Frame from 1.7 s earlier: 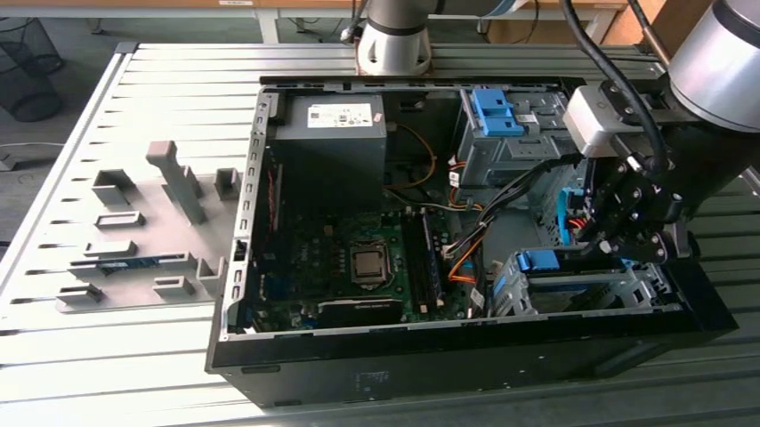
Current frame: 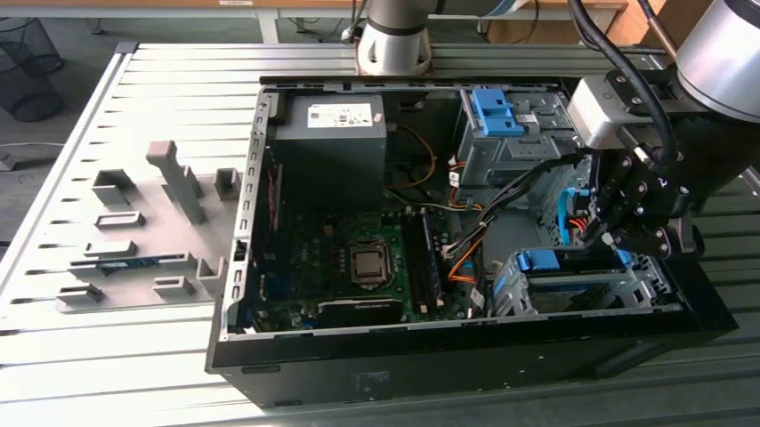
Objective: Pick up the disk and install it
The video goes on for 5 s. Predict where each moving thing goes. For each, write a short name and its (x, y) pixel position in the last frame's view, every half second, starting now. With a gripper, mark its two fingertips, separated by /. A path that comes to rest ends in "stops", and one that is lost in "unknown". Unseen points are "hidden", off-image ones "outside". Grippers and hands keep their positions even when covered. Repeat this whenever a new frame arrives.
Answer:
gripper: (594, 237)/(597, 242) (594, 237)/(597, 242) (594, 237)/(597, 242) (587, 237)/(590, 242) (587, 235)/(589, 240) (591, 230)/(593, 235) (581, 230)/(584, 235) (582, 226)/(584, 231) (588, 218)/(590, 224) (589, 214)/(592, 220) (587, 209)/(589, 214)

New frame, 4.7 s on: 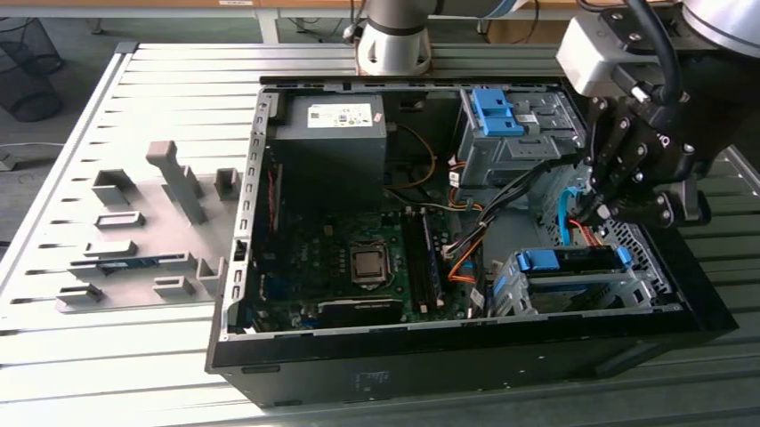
gripper: (588, 212)/(591, 218) (587, 208)/(590, 214) (589, 205)/(592, 210) (592, 199)/(595, 204) (593, 194)/(596, 200) (591, 189)/(594, 195) (586, 184)/(589, 190) (581, 179)/(587, 191) (580, 183)/(586, 194) (579, 188)/(585, 199) (579, 194)/(585, 205)

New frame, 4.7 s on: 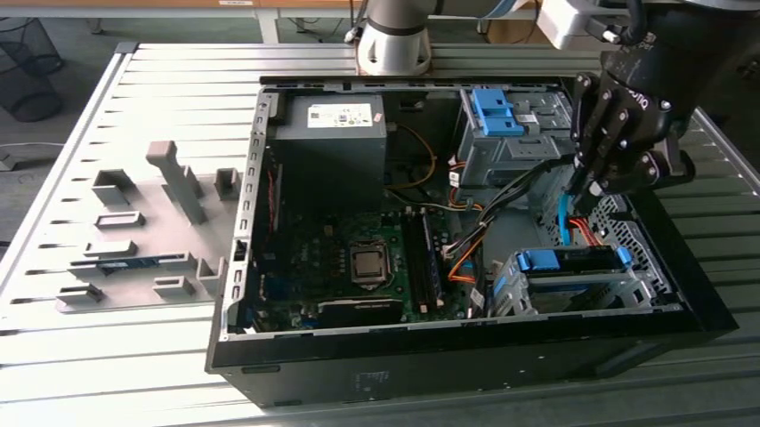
gripper: (579, 190)/(585, 201) (579, 197)/(585, 207) (577, 203)/(583, 213) (577, 208)/(580, 212) (574, 204)/(577, 209) (572, 207)/(575, 212) (574, 219)/(577, 224) (575, 228)/(578, 233) (575, 234)/(578, 239) stops

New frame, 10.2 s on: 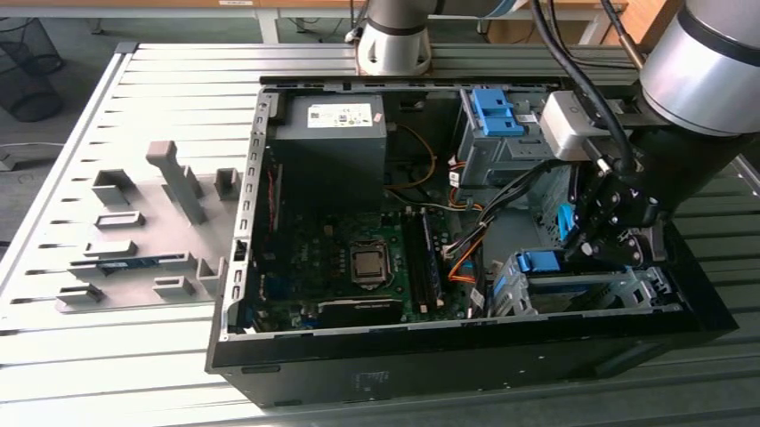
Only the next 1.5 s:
gripper: (575, 248)/(578, 254) (577, 240)/(582, 252) (582, 234)/(588, 245) (585, 230)/(590, 242)

